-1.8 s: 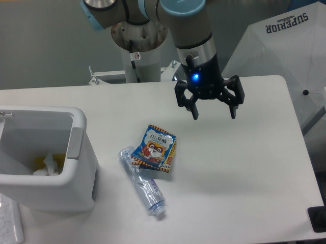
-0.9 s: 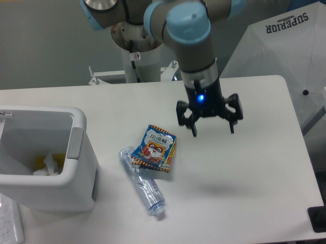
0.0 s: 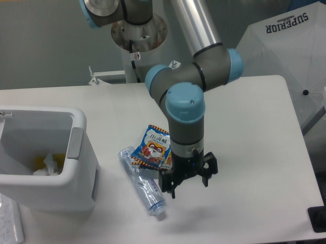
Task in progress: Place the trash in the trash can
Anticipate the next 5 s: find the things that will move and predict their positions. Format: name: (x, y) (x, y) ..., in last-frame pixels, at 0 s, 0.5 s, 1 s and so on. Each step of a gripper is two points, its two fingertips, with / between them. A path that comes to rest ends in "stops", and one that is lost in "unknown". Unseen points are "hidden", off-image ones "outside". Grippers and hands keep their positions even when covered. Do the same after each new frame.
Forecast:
clear plastic bottle: (142, 181) (142, 181) (142, 181) (142, 181) (142, 181) (142, 181) (143, 182) (148, 187) (160, 181) (172, 173) (108, 154)
blue cartoon snack wrapper: (155, 148) (155, 148) (155, 148) (155, 148) (155, 148) (156, 148) (162, 147) (168, 146) stops
gripper: (206, 184)/(176, 196) (187, 202)/(158, 214) (180, 206)/(153, 219) (179, 210)/(153, 222) (174, 211)/(153, 221) (171, 213)/(154, 221) (165, 215)/(155, 220) (170, 222)/(160, 226) (216, 223)/(205, 229) (226, 203)/(212, 210) (142, 172)/(122, 177)

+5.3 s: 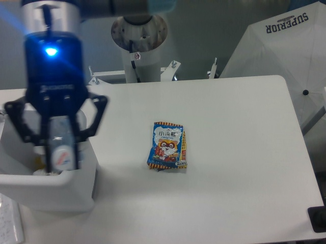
clear plastic bottle: (60, 140) (32, 145) (41, 149) (61, 151) stops
gripper: (72, 165)/(50, 167) (24, 180)/(4, 180) (30, 183)/(5, 184) (47, 172)/outside (194, 164)/(153, 180) (219, 161)/(184, 172) (213, 160)/(183, 155) (204, 169)/(180, 156) (193, 173)/(171, 158) (186, 171)/(165, 156) (185, 170)/(166, 156)

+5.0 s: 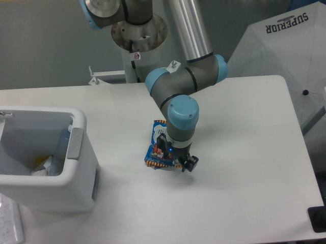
blue cartoon snack wrapper: (166, 145) (163, 144) (159, 147) (166, 164) (189, 190) (196, 192) (147, 170) (68, 143) (22, 128) (20, 135) (37, 161)
gripper: (185, 170)/(166, 156) (181, 168)/(170, 160) (176, 164)/(176, 164) (184, 164)/(184, 164) (201, 171)/(201, 171) (209, 161)/(209, 161) (174, 132)/(174, 132) (77, 105)/(77, 105) (26, 93)/(26, 93) (18, 103)/(6, 97) (33, 101)/outside

